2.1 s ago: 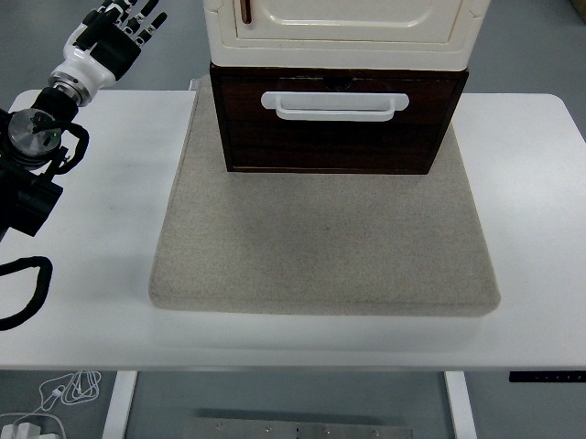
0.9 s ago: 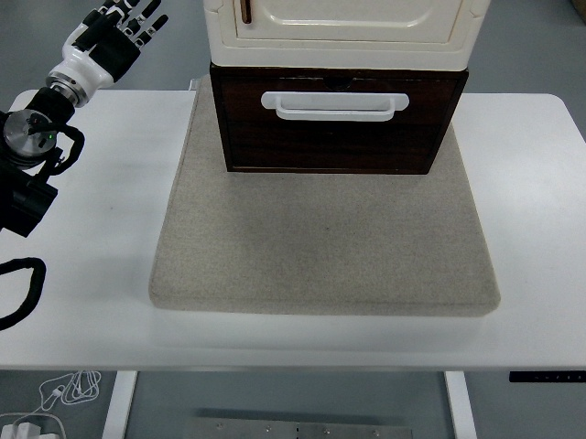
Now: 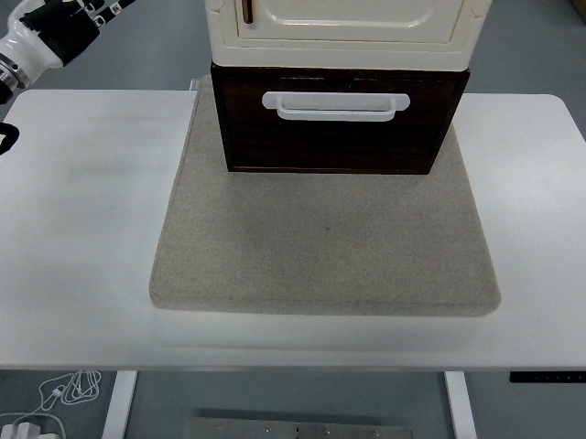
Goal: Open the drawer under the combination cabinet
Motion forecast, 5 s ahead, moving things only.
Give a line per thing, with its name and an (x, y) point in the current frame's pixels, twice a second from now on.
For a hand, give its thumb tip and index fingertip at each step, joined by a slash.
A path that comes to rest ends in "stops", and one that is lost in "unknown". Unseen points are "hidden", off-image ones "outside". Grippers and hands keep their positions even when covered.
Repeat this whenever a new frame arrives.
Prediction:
left robot hand: (77, 5)/(90, 0) (64, 2)/(78, 0) (75, 2)/(86, 0) (102, 12)/(108, 0) (142, 30)/(154, 0) (196, 29)/(216, 0) (263, 83)/(305, 4) (288, 163)/(363, 70) (291, 166)/(360, 83) (289, 140)/(347, 58) (276, 140)/(329, 64)

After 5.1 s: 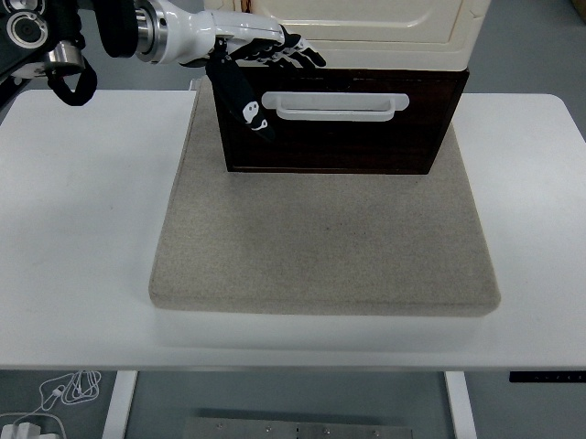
left robot hand: (273, 140)/(325, 65) (287, 151)/(339, 80) (308, 152)/(355, 82) (317, 155)/(359, 86) (320, 159)/(361, 92) (325, 164)/(369, 98) (328, 163)/(372, 98) (327, 163)/(372, 98) (326, 165)/(369, 100) (324, 169)/(368, 105) (326, 172)/(370, 109)

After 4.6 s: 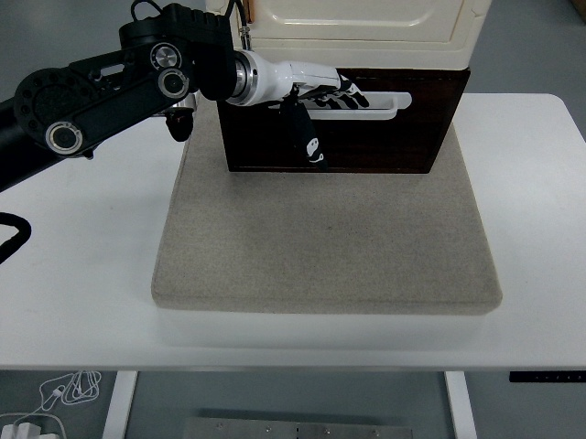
dark wooden drawer with white handle: (339, 101) (340, 102) (341, 106) (341, 110) (342, 114) (343, 120) (344, 124) stops
left robot hand: (324, 169)/(368, 106) (326, 173)/(370, 110) (327, 179)/(374, 116) (327, 185)/(376, 122) (333, 196)/(388, 133) (336, 207)/(396, 144) (335, 216)/(400, 154) (334, 225)/(403, 163) (333, 229)/(403, 167) (334, 236)/(406, 176) (354, 212)/(435, 142)

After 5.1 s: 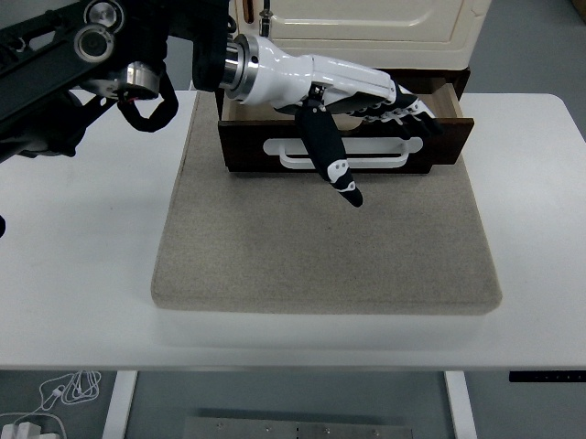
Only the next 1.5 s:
robot's left hand: (395, 162) outside outside outside

